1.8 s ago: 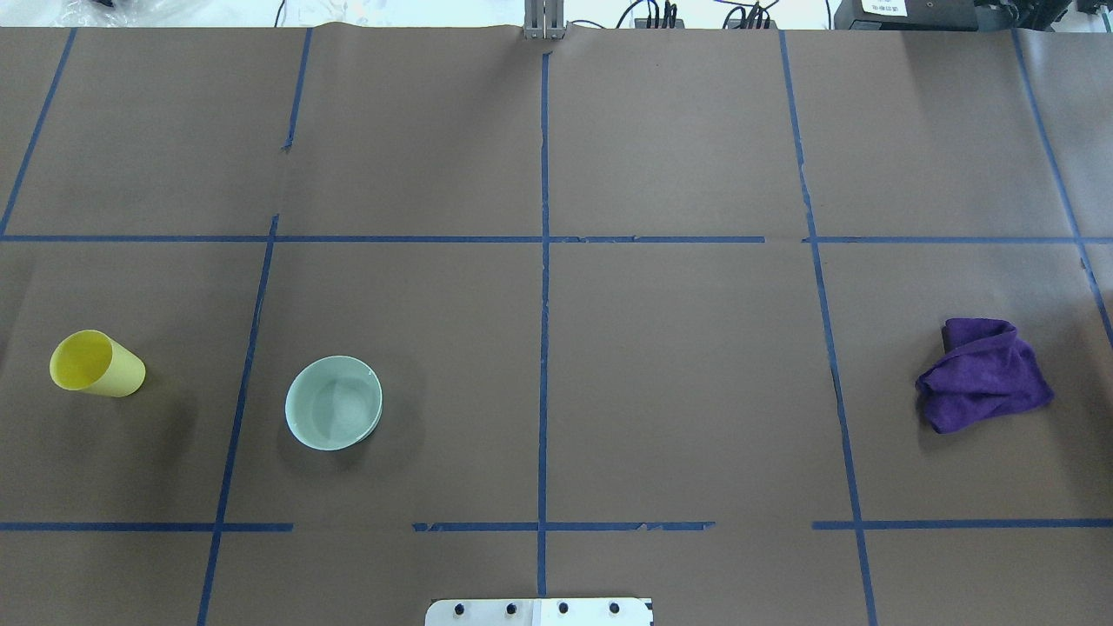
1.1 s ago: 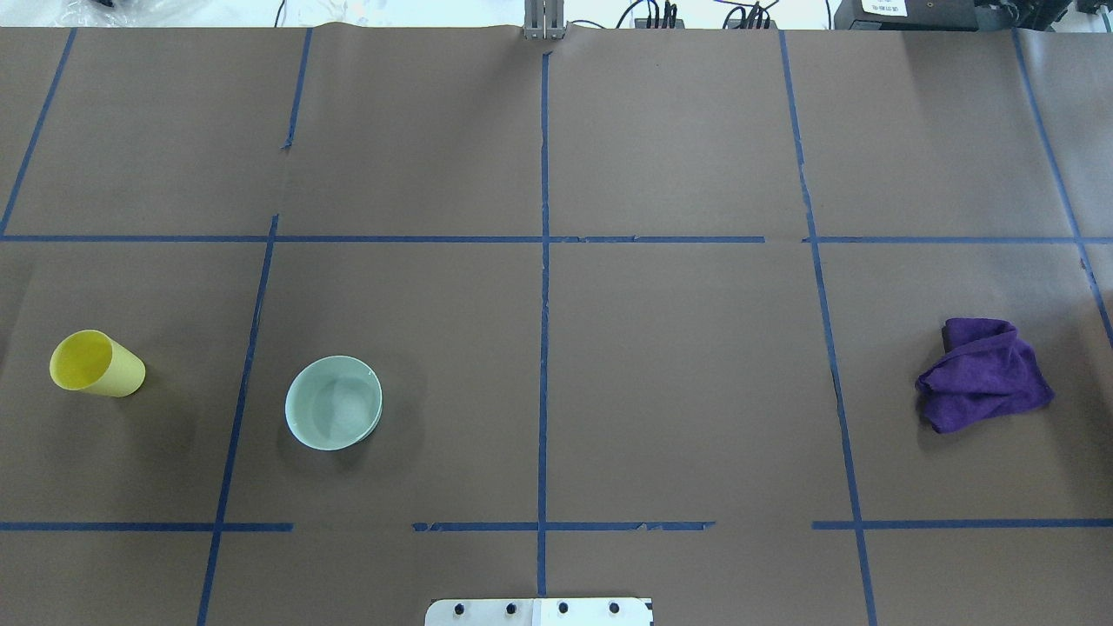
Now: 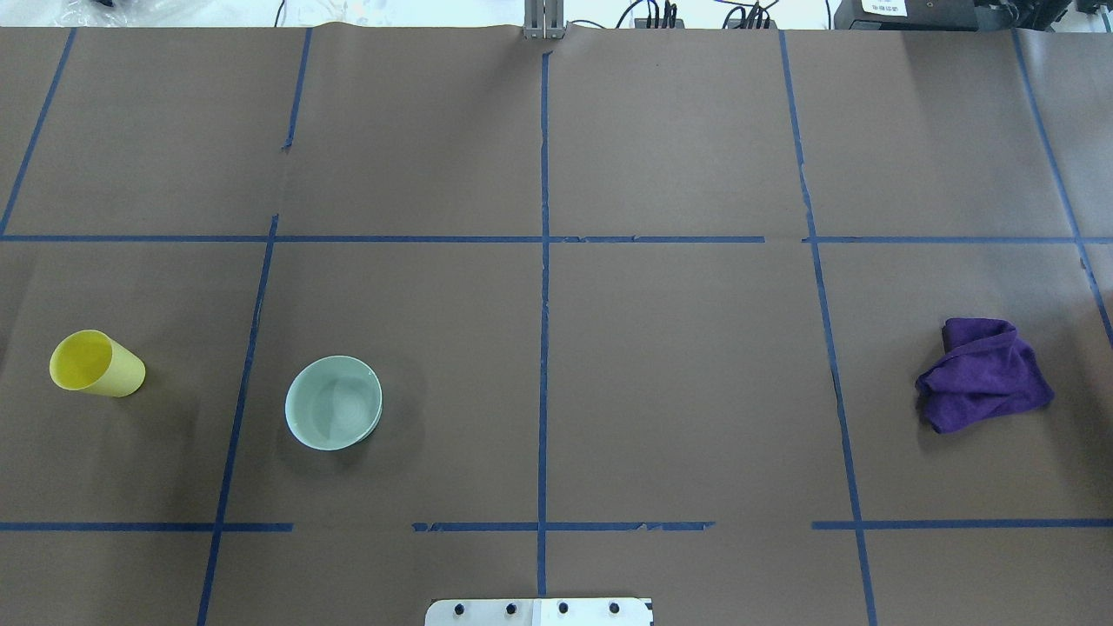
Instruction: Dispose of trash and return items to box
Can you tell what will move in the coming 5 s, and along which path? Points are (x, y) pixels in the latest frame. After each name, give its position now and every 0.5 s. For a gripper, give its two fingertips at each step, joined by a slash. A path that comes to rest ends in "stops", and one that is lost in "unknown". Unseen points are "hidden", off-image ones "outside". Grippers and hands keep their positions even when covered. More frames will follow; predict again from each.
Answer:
yellow plastic cup: (97, 363) (97, 363) (97, 363) (97, 363) (100, 361) (95, 351) (67, 331) (36, 289) (2, 223) hidden hidden
left gripper: outside (61, 349)/(42, 349) (69, 356)/(50, 356) (77, 363)/(59, 363) (82, 364)/(69, 365) (73, 352)/(66, 354) (44, 330)/(37, 332) (28, 318)/(21, 320) outside outside outside
right gripper: outside outside outside outside outside outside outside outside (1034, 292)/(1055, 291) (1001, 331)/(1024, 329) (979, 338)/(1006, 337)

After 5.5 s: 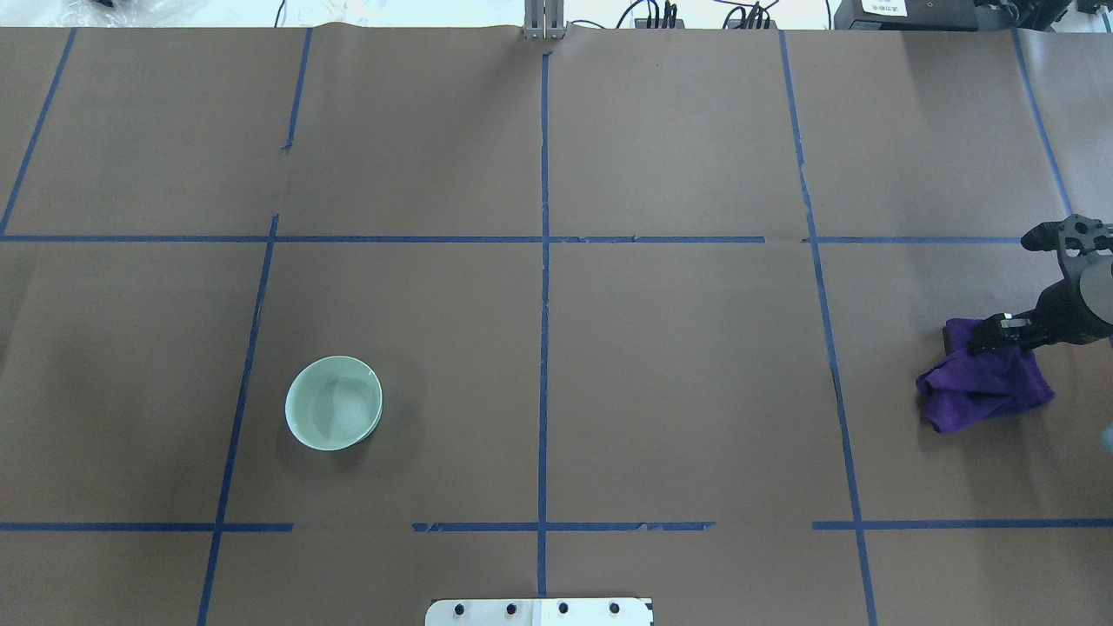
purple cloth: (984, 376) (983, 376) (978, 353) (992, 316) (1010, 277) (1034, 256) (1040, 247) (1056, 255) (1096, 276) hidden hidden
left gripper: outside outside outside outside outside outside outside outside outside (17, 264)/(3, 264) (91, 285)/(73, 284)
right gripper: (970, 344)/(998, 343) (982, 338)/(990, 341) (1009, 300)/(1016, 303) (1043, 257)/(1050, 261) (1078, 215)/(1085, 218) (1103, 203)/(1110, 207) outside outside outside outside outside

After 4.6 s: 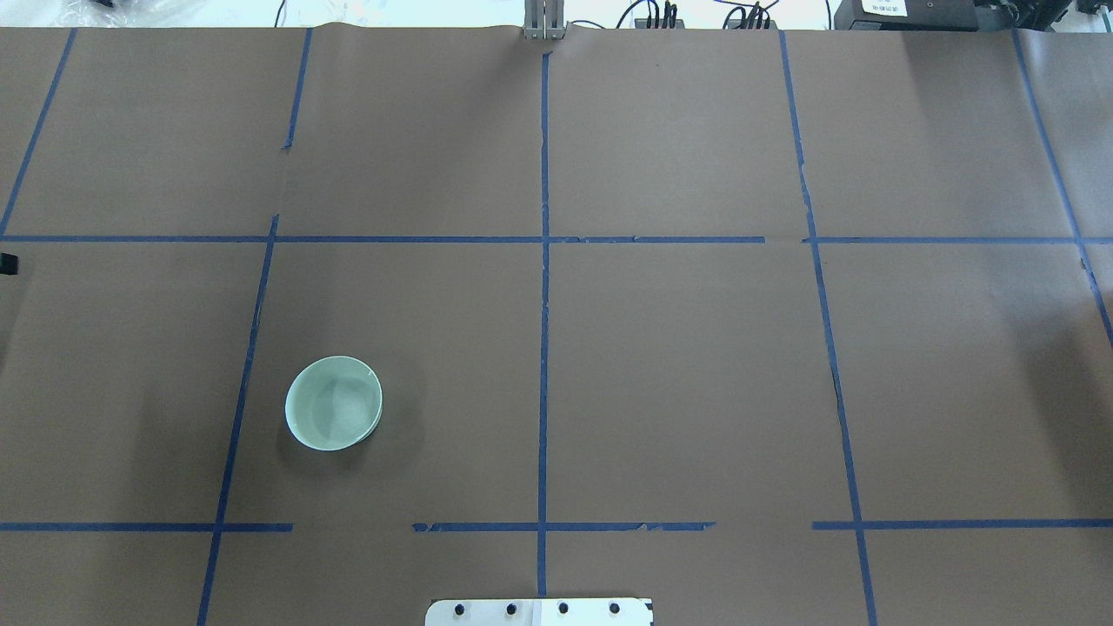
pale green bowl: (334, 403) (334, 403) (334, 403) (334, 403) (338, 403) (360, 397) (330, 363) (208, 282) (86, 202) hidden hidden
left gripper: (17, 264)/(3, 264) (128, 294)/(108, 292) (259, 323)/(236, 323) (296, 359)/(270, 360) (328, 389)/(302, 391) (334, 386)/(325, 390) (334, 372)/(327, 377) outside outside outside outside

